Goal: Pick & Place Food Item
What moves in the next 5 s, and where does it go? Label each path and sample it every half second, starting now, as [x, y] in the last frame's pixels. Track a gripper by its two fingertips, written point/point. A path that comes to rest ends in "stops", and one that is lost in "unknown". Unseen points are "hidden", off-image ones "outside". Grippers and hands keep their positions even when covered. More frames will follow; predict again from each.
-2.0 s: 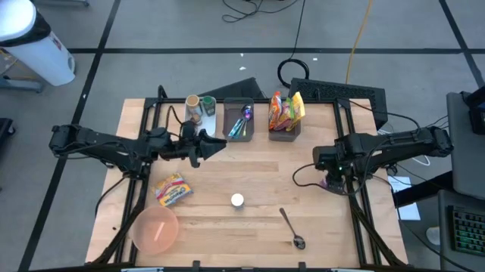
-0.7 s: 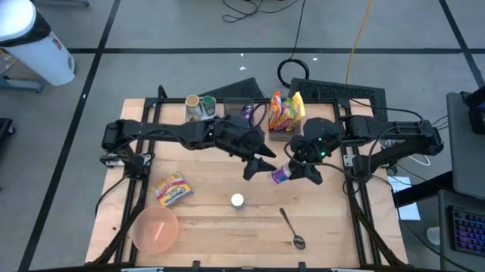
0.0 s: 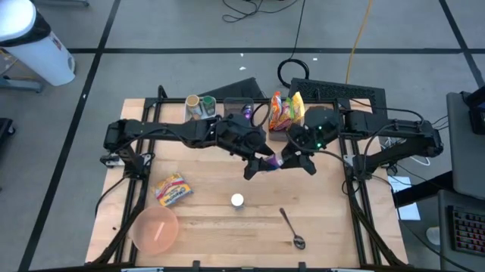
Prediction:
purple-labelled spice jar: [275, 162] [273, 161] [272, 160] [271, 159] [273, 143] [277, 121] [279, 120] [283, 121] stops
robot's left gripper: [276, 156]/[276, 168] [275, 154]/[275, 166] [274, 156]/[274, 165] [275, 158]/[274, 166] [274, 141]/[274, 148] [277, 119]/[275, 128] [279, 118]/[278, 127] [282, 118]/[281, 127] [286, 117]/[285, 125] stops
robot's right gripper: [281, 167]/[279, 159] [278, 166]/[277, 157] [276, 166]/[275, 158] [278, 168]/[275, 156] [288, 140]/[288, 127] [288, 135]/[285, 124] [277, 135]/[276, 124] [276, 135]/[273, 123] [277, 137]/[273, 125] [274, 140]/[270, 128] [274, 139]/[270, 128]

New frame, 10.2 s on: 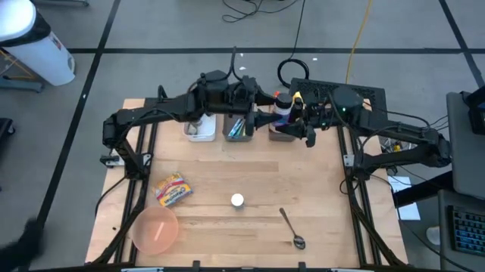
purple-labelled spice jar: [281, 112] [270, 118] [261, 128] [254, 140] [254, 140] [254, 140] [254, 138] [236, 133] [216, 123] [208, 118] [207, 118]
robot's left gripper: [281, 102]/[282, 116] [269, 101]/[269, 116] [257, 119]/[257, 129] [253, 127]/[254, 137] [257, 127]/[257, 137] [258, 129]/[258, 137] [259, 128]/[258, 137] [244, 121]/[244, 130] [213, 104]/[217, 113] [205, 111]/[211, 118] [203, 107]/[210, 112]
robot's right gripper: [275, 127]/[273, 120] [271, 135]/[268, 129] [259, 147]/[257, 141] [256, 154]/[254, 148] [256, 153]/[253, 148] [256, 154]/[254, 148] [258, 154]/[254, 147] [262, 137]/[258, 131] [266, 140]/[264, 133] [269, 133]/[268, 128] [269, 139]/[268, 135]

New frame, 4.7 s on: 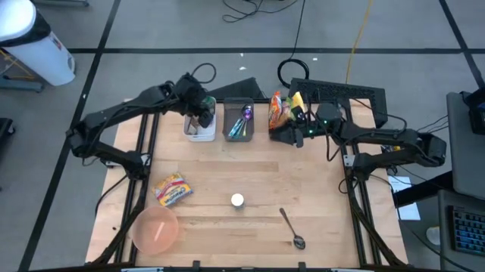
robot's left gripper: [205, 108]/[212, 114] [203, 107]/[211, 112] [204, 109]/[211, 114] [204, 108]/[211, 112] [204, 109]/[212, 113] [206, 111]/[215, 114] [204, 110]/[213, 112] [203, 109]/[213, 111] [202, 109]/[214, 111] [202, 103]/[215, 106] [208, 96]/[216, 102]

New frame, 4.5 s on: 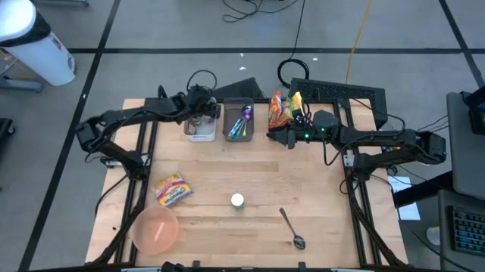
colourful snack bag: [172, 190] [172, 190] [172, 190] [172, 190] [172, 190] [172, 190] [172, 190] [171, 191] [171, 192] [171, 190] [185, 178]
robot's left gripper: [202, 103]/[215, 106] [208, 96]/[216, 102] [193, 131]/[193, 137] [186, 164]/[186, 169] [178, 167]/[182, 174] [173, 167]/[179, 174] [172, 168]/[178, 174] [168, 177]/[175, 182] [172, 178]/[179, 183] [174, 178]/[176, 180] [183, 176]/[183, 176]
robot's right gripper: [266, 134]/[268, 130] [266, 134]/[268, 130] [266, 134]/[268, 130] [261, 149]/[264, 144] [254, 164]/[256, 158] [254, 163]/[256, 157] [254, 167]/[256, 161] [254, 170]/[256, 164] stops

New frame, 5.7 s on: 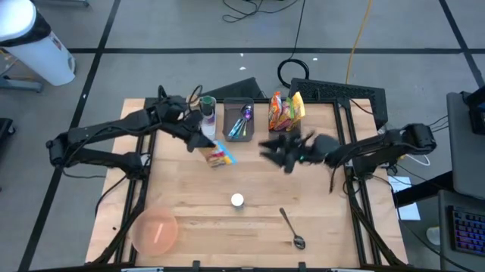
colourful snack bag: [217, 154] [231, 147] [240, 142] [240, 141] [240, 142] [239, 141] [237, 143] [243, 140] [263, 131] [281, 125] [285, 121]
robot's left gripper: [215, 146]/[215, 146] [229, 131]/[229, 131] [238, 134]/[238, 134] [239, 130]/[239, 131] [239, 132]/[239, 132] [238, 132]/[239, 133] [239, 124]/[239, 126] [236, 108]/[235, 114] [230, 109]/[227, 113] [230, 124]/[225, 127] [231, 124]/[227, 127]
robot's right gripper: [259, 154]/[257, 146] [258, 137]/[261, 125] [246, 141]/[250, 130] [243, 141]/[247, 131] [244, 138]/[246, 134] [245, 136]/[245, 136] [243, 134]/[243, 134] [246, 137]/[246, 137] [269, 125]/[269, 125] [285, 117]/[285, 117] [288, 113]/[288, 113]

